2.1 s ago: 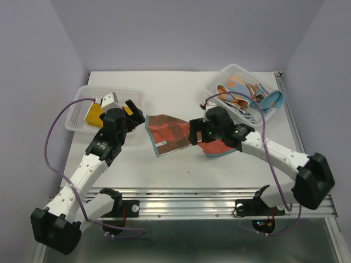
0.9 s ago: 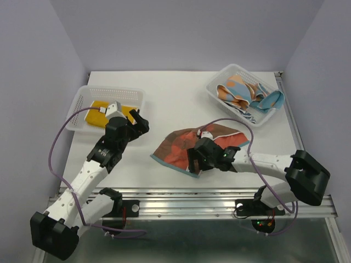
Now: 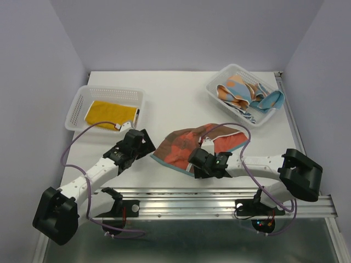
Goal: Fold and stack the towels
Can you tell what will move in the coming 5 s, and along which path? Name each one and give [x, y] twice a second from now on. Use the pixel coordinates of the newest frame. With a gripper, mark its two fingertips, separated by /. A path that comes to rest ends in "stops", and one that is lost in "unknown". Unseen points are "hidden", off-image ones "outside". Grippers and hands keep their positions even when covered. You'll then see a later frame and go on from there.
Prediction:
red and brown bear towel: [196, 147] [197, 147] [201, 146] [204, 146] [206, 145] [207, 143] [197, 137] [177, 132] [177, 136] [190, 137] [185, 125]
robot's left gripper: [137, 152]/[153, 145] [141, 153]/[156, 147] [152, 159]/[166, 155] [165, 161]/[167, 161] [167, 162]/[167, 162] [175, 145]/[175, 145] [171, 113]/[171, 113] [147, 93]/[147, 93] [145, 100]/[145, 100] [158, 90]/[158, 90] [154, 81]/[154, 81]
robot's right gripper: [196, 173]/[206, 171] [204, 171]/[204, 171] [209, 166]/[209, 166] [210, 166]/[210, 166] [212, 167]/[212, 167] [208, 154]/[208, 154] [205, 120]/[205, 120] [214, 93]/[214, 93] [219, 99]/[219, 99] [209, 92]/[209, 92] [213, 86]/[213, 86]

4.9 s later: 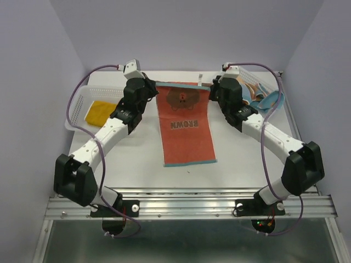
red and brown bear towel: [185, 125] [185, 126] [187, 135] [188, 140] [188, 141] stops
robot's left gripper: [154, 81]/[154, 81] [157, 85]/[157, 85] [156, 114]/[156, 114] [162, 139]/[162, 139] [161, 138]/[161, 138] [161, 153]/[161, 153] [163, 162]/[163, 162] [155, 152]/[169, 147] [153, 133]/[167, 127] [157, 128]/[165, 125] [161, 125]/[163, 124]
robot's right gripper: [213, 85]/[213, 85] [210, 88]/[210, 88] [211, 104]/[211, 104] [212, 130]/[212, 130] [214, 134]/[214, 134] [215, 148]/[215, 148] [214, 158]/[217, 159] [207, 146]/[221, 147] [203, 127]/[217, 127] [206, 122]/[213, 122] [206, 121]/[211, 121]

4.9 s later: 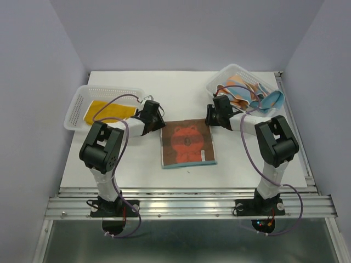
red and brown bear towel: [188, 144] [188, 144] [188, 146] [189, 149] [189, 151] [189, 153] [189, 153] [189, 153] [191, 152] [186, 145] [176, 135]
robot's left gripper: [160, 126]/[164, 124] [163, 125]/[163, 125] [163, 124]/[163, 124] [166, 141]/[166, 141] [164, 150]/[164, 150] [164, 156]/[164, 156] [158, 167]/[168, 163] [154, 156]/[169, 151] [166, 155]/[172, 154] [171, 150]/[171, 150] [156, 124]/[156, 124]
robot's right gripper: [207, 121]/[211, 121] [208, 121]/[208, 121] [209, 120]/[209, 120] [212, 134]/[212, 134] [213, 145]/[213, 145] [214, 150]/[214, 150] [210, 159]/[220, 159] [209, 156]/[222, 156] [210, 156]/[223, 156] [211, 154]/[224, 154] [212, 152]/[225, 152]

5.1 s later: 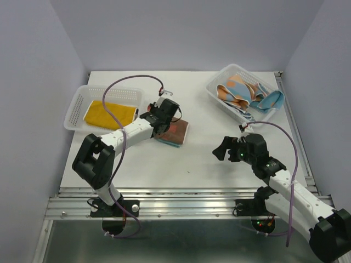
red and brown bear towel: [169, 129] [144, 112] [131, 110] [123, 113] [119, 115] [116, 116] [114, 116] stops
robot's left gripper: [150, 118]/[150, 118] [125, 96]/[125, 96] [106, 100]/[106, 100] [109, 108]/[109, 108] [106, 107]/[106, 107] [101, 105]/[101, 105] [95, 104]/[103, 108] [86, 80]/[105, 84] [110, 107]/[128, 103] [118, 116]/[135, 113] [118, 119]/[135, 115]
robot's right gripper: [212, 152]/[226, 152] [212, 152]/[226, 152] [213, 151]/[227, 151] [213, 152]/[227, 153] [213, 153]/[228, 154] [214, 153]/[228, 154] [215, 153]/[229, 154] [216, 147]/[231, 149] [220, 97]/[238, 102] [243, 100]/[261, 102] [247, 104]/[247, 104]

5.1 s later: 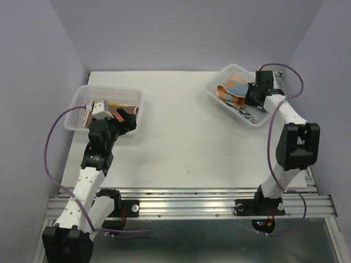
orange polka-dot towel: [236, 93] [238, 90] [168, 110] [180, 148] [181, 146] [181, 143] [184, 140] [189, 138] stops
robot's left gripper: [118, 119]/[134, 115] [118, 119]/[134, 115] [115, 120]/[131, 114] [116, 125]/[130, 117] [130, 130]/[144, 123] [151, 157]/[166, 152] [175, 163]/[190, 163] [168, 163]/[185, 161] [145, 168]/[159, 159] stops
robot's right gripper: [247, 102]/[247, 102] [229, 70]/[229, 70] [172, 70]/[172, 70] [217, 133]/[226, 128] [198, 140]/[214, 137] [190, 141]/[206, 141] [178, 128]/[193, 124] [187, 125]/[202, 120] [169, 161]/[182, 150] [174, 158]/[183, 150] [177, 154]/[177, 154]

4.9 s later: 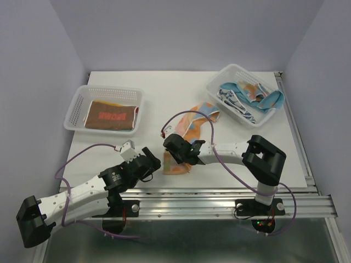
orange polka-dot towel: [190, 138] [190, 140] [192, 142] [193, 142] [192, 139] [189, 134] [182, 138] [187, 137] [183, 132] [181, 128] [180, 128]
robot's left gripper: [144, 170]/[159, 161] [150, 172]/[166, 166] [162, 180]/[176, 177] [172, 180]/[176, 179] [173, 176]/[173, 176] [172, 124]/[172, 124] [156, 103]/[156, 103] [160, 112]/[160, 112] [155, 93]/[155, 93] [153, 83]/[153, 83] [152, 86]/[152, 86]
robot's right gripper: [178, 154]/[178, 154] [191, 155]/[191, 155] [196, 160]/[196, 160] [195, 160]/[195, 160] [196, 157]/[196, 157] [197, 126]/[197, 126] [211, 97]/[211, 97] [209, 105]/[209, 105] [207, 98]/[207, 98] [200, 85]/[200, 85] [196, 88]/[196, 88]

